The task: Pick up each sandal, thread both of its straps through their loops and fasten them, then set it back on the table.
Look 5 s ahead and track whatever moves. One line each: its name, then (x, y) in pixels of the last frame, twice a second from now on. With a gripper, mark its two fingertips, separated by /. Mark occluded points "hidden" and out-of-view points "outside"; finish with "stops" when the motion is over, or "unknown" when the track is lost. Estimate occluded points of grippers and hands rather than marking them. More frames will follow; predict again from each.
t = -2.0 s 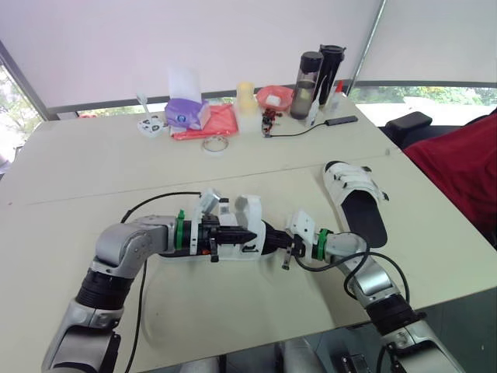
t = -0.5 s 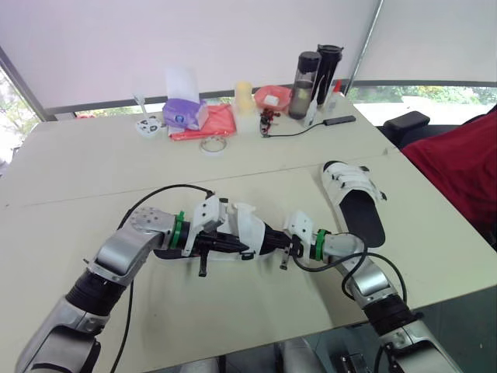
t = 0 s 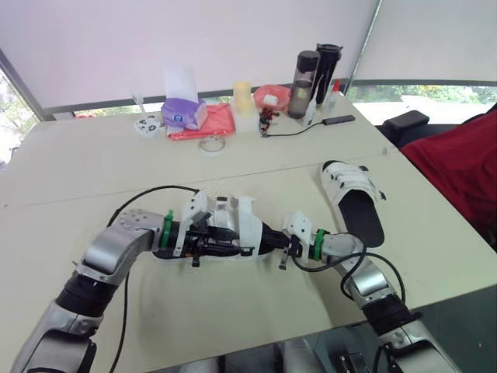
left gripper: (239, 235)/(241, 250) (218, 242)/(228, 273) (235, 260)/(245, 288) (244, 255)/(256, 281) (248, 251)/(260, 273) (249, 247)/(259, 263) (251, 249)/(251, 253) (234, 285)/(234, 288) (226, 305)/(225, 309) (241, 272)/(241, 274) (253, 226)/(254, 229)

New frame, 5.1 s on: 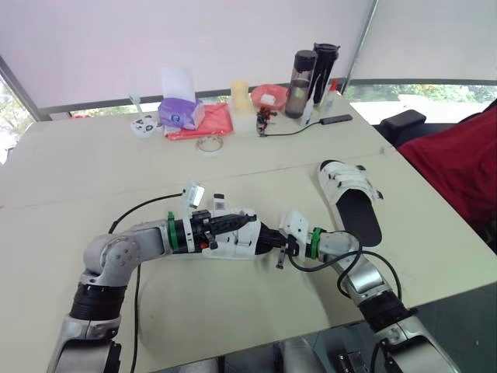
white sandal with black sole: (211, 238) (211, 238) (211, 238) (211, 238) (211, 238) (211, 235) (210, 235) (210, 235) (213, 235) (217, 235) (223, 234)
left gripper: (256, 217)/(256, 219) (237, 204)/(252, 212) (239, 187)/(249, 207) (248, 192)/(252, 203) (256, 196)/(256, 199) (252, 192)/(252, 195) (248, 192)/(248, 195) (248, 199)/(247, 202) (223, 205)/(227, 211) (198, 211)/(207, 220) (199, 220)/(210, 229)
right gripper: (257, 234)/(257, 240) (257, 234)/(257, 240) (256, 233)/(256, 239) (256, 233)/(256, 239) (256, 233)/(256, 239) (256, 233)/(256, 239) (256, 233)/(256, 239) (254, 233)/(254, 239) (263, 230)/(257, 243) (272, 226)/(260, 246) (288, 219)/(271, 246)

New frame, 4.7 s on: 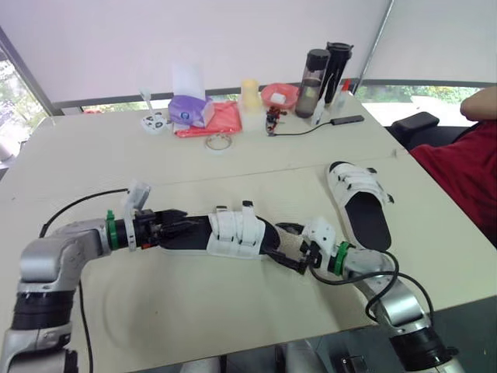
white sandal with black sole: (218, 235) (226, 233) (239, 230) (241, 229) (238, 229) (238, 229) (241, 228) (247, 225) (221, 142) (204, 176) (199, 180)
left gripper: (188, 213)/(200, 223) (206, 225)/(216, 233) (221, 223)/(230, 230) (221, 221)/(232, 233) (227, 221)/(237, 235) (234, 225)/(246, 238) (254, 225)/(260, 227) (259, 214)/(263, 216) (225, 122)/(228, 126) (208, 153)/(217, 154) (199, 168)/(211, 166)
right gripper: (276, 225)/(262, 248) (296, 216)/(277, 245) (304, 215)/(283, 245) (304, 217)/(282, 245) (302, 215)/(279, 243) (299, 214)/(276, 243) (299, 214)/(276, 242) (301, 214)/(277, 240) (322, 178)/(293, 198) (315, 180)/(287, 200) (317, 186)/(290, 206)

